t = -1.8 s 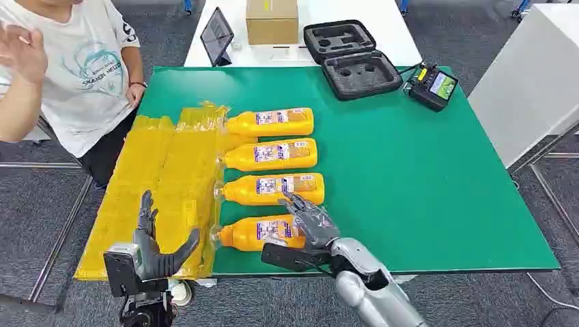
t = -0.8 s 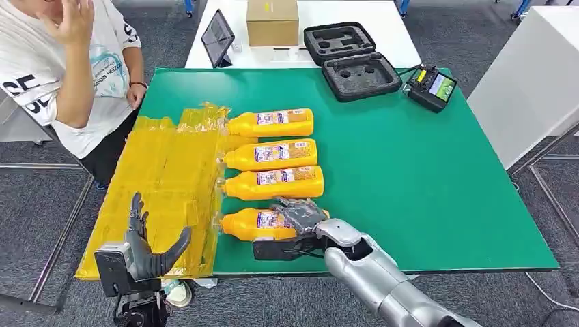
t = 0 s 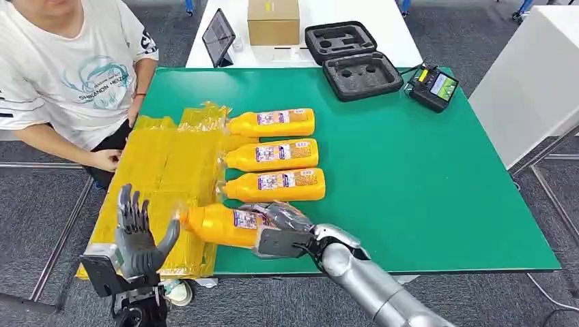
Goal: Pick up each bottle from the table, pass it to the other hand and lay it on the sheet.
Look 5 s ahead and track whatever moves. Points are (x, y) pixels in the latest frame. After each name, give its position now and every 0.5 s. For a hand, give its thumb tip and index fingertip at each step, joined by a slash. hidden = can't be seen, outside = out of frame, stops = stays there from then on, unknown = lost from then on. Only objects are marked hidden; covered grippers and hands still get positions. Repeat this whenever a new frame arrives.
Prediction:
orange detergent bottle: (237, 227) (251, 182) (265, 175) (246, 193) (232, 204) (221, 212) (216, 217) (219, 217) (215, 212) (189, 180) (163, 148)
left robot hand: (175, 222)/(127, 186) (163, 228)/(115, 203) (184, 232)/(145, 198) (227, 242)/(196, 191) (231, 235)/(203, 186) (224, 224)/(198, 182) (223, 217)/(201, 180) (231, 219)/(212, 184) (228, 216)/(210, 181) (203, 187)/(181, 152) (178, 158)/(153, 122)
right robot hand: (254, 250)/(242, 207) (256, 217)/(269, 165) (264, 212)/(288, 163) (249, 230)/(265, 182) (238, 240)/(249, 192) (230, 247)/(237, 199) (225, 251)/(231, 203) (225, 253)/(234, 203) (224, 257)/(233, 202) (215, 266)/(223, 191) (206, 275)/(213, 180)
human hand on the right: (129, 115)/(131, 126) (128, 117)/(130, 129) (127, 117)/(129, 129) (127, 86)/(129, 97) (153, 64)/(153, 77) (186, 48)/(182, 62) (205, 39)/(199, 52) (203, 38)/(200, 45) (200, 34)/(205, 24) (204, 40)/(204, 39) (207, 46)/(203, 54)

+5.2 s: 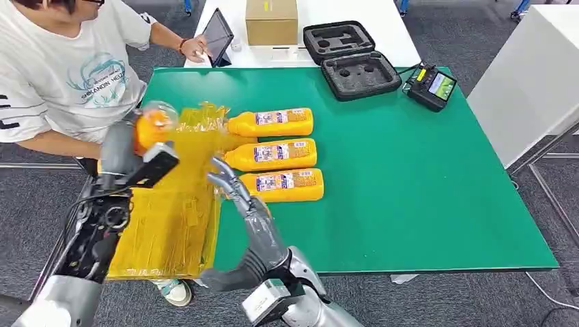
orange detergent bottle: (153, 136) (148, 153) (143, 171) (138, 189) (135, 197) (136, 204) stops
left robot hand: (168, 146)/(141, 110) (175, 164)/(152, 129) (182, 182)/(163, 148) (188, 201)/(174, 166) (186, 204)/(177, 169) (168, 190)/(160, 152) (127, 149)/(98, 117) (101, 141)/(30, 107) (106, 142)/(25, 109) (124, 141)/(50, 105) (134, 139)/(63, 102)
right robot hand: (203, 278)/(209, 176) (194, 280)/(201, 182) (185, 282)/(193, 188) (176, 285)/(185, 194) (179, 284)/(186, 195) (190, 276)/(192, 194) (214, 258)/(205, 192) (263, 229)/(257, 175) (283, 214)/(290, 166) (285, 209)/(293, 167) (285, 208)/(290, 168)

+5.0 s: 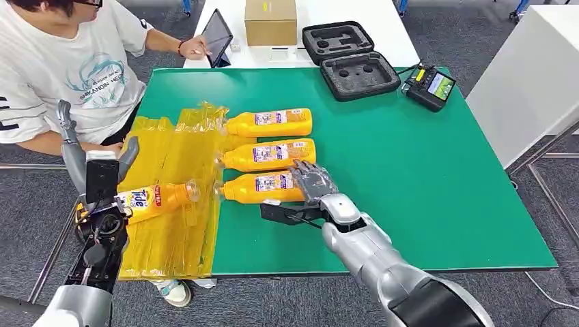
orange detergent bottle: (136, 204) (136, 204) (136, 204) (136, 184) (144, 144) (155, 130) stops
orange detergent bottle: (273, 186) (273, 186) (275, 189) (260, 179) (250, 148) (264, 135) (240, 161) (204, 190) (199, 199) (194, 196) (177, 187)
left robot hand: (134, 139)/(63, 102) (138, 139)/(71, 105) (144, 142)/(79, 107) (145, 150)/(86, 119) (126, 168)/(73, 148) (136, 187)/(100, 167) (203, 202)/(188, 165) (233, 218)/(214, 174) (226, 221)/(217, 177) (223, 220)/(205, 181) (214, 188)/(192, 165)
right robot hand: (285, 208)/(290, 168) (285, 206)/(286, 171) (288, 206)/(291, 175) (279, 204)/(282, 168) (269, 190)/(280, 147) (271, 181)/(291, 139) (253, 205)/(267, 162) (225, 237)/(233, 189) (217, 239)/(226, 199) (215, 238)/(220, 193) (206, 243)/(215, 177)
human hand on the left: (123, 145)/(120, 154) (123, 145)/(120, 154) (123, 145)/(120, 154) (113, 129)/(108, 142) (124, 128)/(119, 143) (136, 100)/(137, 112) (133, 77)/(138, 88) (123, 68)/(126, 78) (117, 74)/(115, 84) (109, 74)/(110, 83) (108, 73)/(110, 83)
human hand on the right: (209, 48)/(203, 58) (205, 46)/(200, 57) (206, 48)/(201, 57) (205, 45)/(200, 56) (204, 44)/(198, 55) (203, 44)/(197, 55) (202, 43)/(196, 55) (202, 42)/(196, 54) stops

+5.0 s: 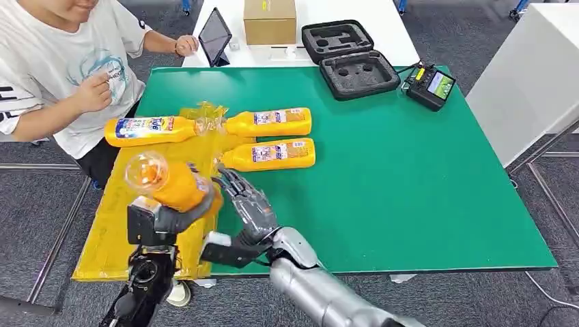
orange detergent bottle: (177, 187) (152, 182) (169, 178) (155, 184) (148, 188) (152, 192) (155, 196) stops
orange detergent bottle: (270, 154) (270, 154) (270, 154) (270, 154) (270, 154) (270, 154) (270, 154) (270, 154) (270, 154) (270, 154) (276, 189)
orange detergent bottle: (269, 122) (269, 122) (269, 122) (269, 122) (269, 122) (269, 122) (269, 122) (269, 122) (269, 122) (271, 126) (276, 153)
left robot hand: (214, 188)/(192, 165) (178, 188)/(146, 157) (183, 195)/(167, 158) (170, 198)/(152, 167) (166, 201)/(150, 169) (172, 202)/(164, 167) (179, 203)/(179, 165) (183, 204)/(189, 163) (172, 185)/(161, 147) (121, 142)/(42, 101) (101, 161)/(24, 136)
right robot hand: (206, 243)/(215, 177) (195, 245)/(206, 159) (187, 265)/(180, 170) (130, 307)/(113, 209) (134, 297)/(111, 211) (136, 294)/(116, 209) (139, 291)/(120, 208) (143, 290)/(124, 208) (145, 291)/(127, 209) (147, 288)/(138, 204) (189, 276)/(179, 202)
human hand on the left: (108, 73)/(110, 83) (113, 76)/(115, 85) (113, 77)/(116, 86) (114, 79)/(117, 87) (116, 81)/(119, 89) (117, 83)/(120, 90) (119, 85)/(121, 92) (120, 85)/(122, 93) (116, 164)/(109, 182) (230, 136)/(230, 152) (194, 157)/(199, 177)
human hand on the right: (197, 42)/(193, 54) (199, 44)/(193, 55) (207, 49)/(199, 57) (206, 47)/(199, 57) (203, 42)/(197, 56) (207, 39)/(198, 53) (211, 35)/(200, 51) (206, 40)/(196, 56) (193, 49)/(184, 64) (241, 130)/(276, 118) (223, 128)/(250, 122)

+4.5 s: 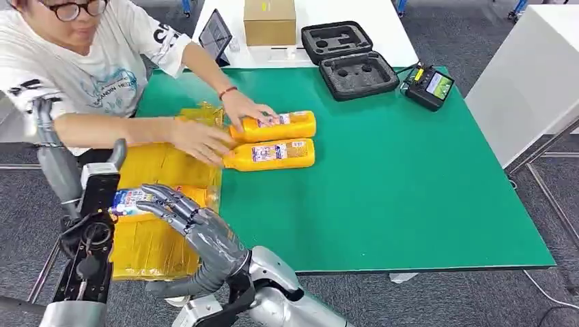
orange detergent bottle: (156, 201) (154, 200) (152, 198) (148, 173) (148, 161) (149, 155) stops
orange detergent bottle: (270, 154) (276, 189) (282, 223) (283, 230) (283, 228) (282, 225) (276, 224) (253, 232) (240, 191) (269, 169) (266, 175)
orange detergent bottle: (271, 126) (276, 153) (280, 180) (280, 185) stops
left robot hand: (121, 142)/(42, 101) (101, 161)/(24, 136) (81, 180)/(5, 170) (82, 199)/(3, 194) (87, 205)/(4, 195) (91, 206)/(4, 192) (95, 203)/(9, 188) (100, 199)/(19, 183) (106, 200)/(32, 183) (182, 217)/(151, 174) (219, 232)/(206, 175)
right robot hand: (147, 288)/(138, 204) (189, 276)/(179, 202) (231, 264)/(221, 200) (272, 262)/(261, 207) (284, 253)/(279, 205) (288, 243)/(289, 201) (285, 242)/(281, 207) (273, 253)/(263, 213) (257, 227)/(263, 176) (269, 208)/(290, 165) (265, 212)/(286, 170)
human hand on the left: (230, 136)/(230, 152) (194, 157)/(199, 177) (157, 177)/(169, 203) (145, 155)/(159, 182) (124, 107)/(137, 126) (107, 71)/(118, 82) (116, 94)/(125, 99) (130, 79)/(137, 85) (175, 52)/(184, 56) (199, 46)/(212, 48) (199, 50)/(209, 54)
human hand on the right: (241, 130)/(276, 118) (223, 128)/(250, 122) (206, 125)/(225, 126) (155, 64)/(166, 68) (172, 44)/(174, 54) (202, 40)/(197, 55) (208, 46)/(200, 58) (207, 38)/(201, 49) (206, 11)/(214, 11) (209, 10)/(222, 7) (211, 11)/(224, 8)

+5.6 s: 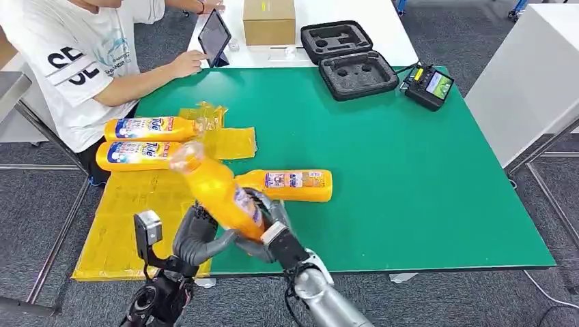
orange detergent bottle: (222, 193) (190, 207) (193, 214) (187, 209) (169, 200) (152, 191) (137, 186) (147, 190) (143, 202) stops
left robot hand: (233, 234)/(212, 186) (224, 226)/(213, 178) (215, 221)/(209, 182) (202, 209)/(190, 180) (187, 198)/(162, 177) (172, 187)/(133, 175) (164, 183)/(125, 169) (179, 201)/(169, 164) (177, 215)/(171, 179) (179, 214)/(178, 175) (182, 213)/(185, 171)
right robot hand: (236, 239)/(245, 190) (217, 249)/(217, 197) (215, 253)/(212, 201) (217, 256)/(221, 192) (222, 259)/(236, 175) (227, 262)/(252, 159) (252, 268)/(275, 148) (238, 258)/(269, 145) (197, 239)/(227, 154) (202, 234)/(225, 158) (208, 229)/(223, 163)
human hand on the left: (198, 52)/(209, 57) (198, 53)/(208, 57) (197, 53)/(207, 57) (190, 53)/(199, 58) (181, 53)/(189, 59) (172, 53)/(179, 60) (159, 55)/(165, 62) (145, 55)/(151, 62) (132, 62)/(139, 68) (165, 57)/(175, 62) (198, 52)/(210, 56)

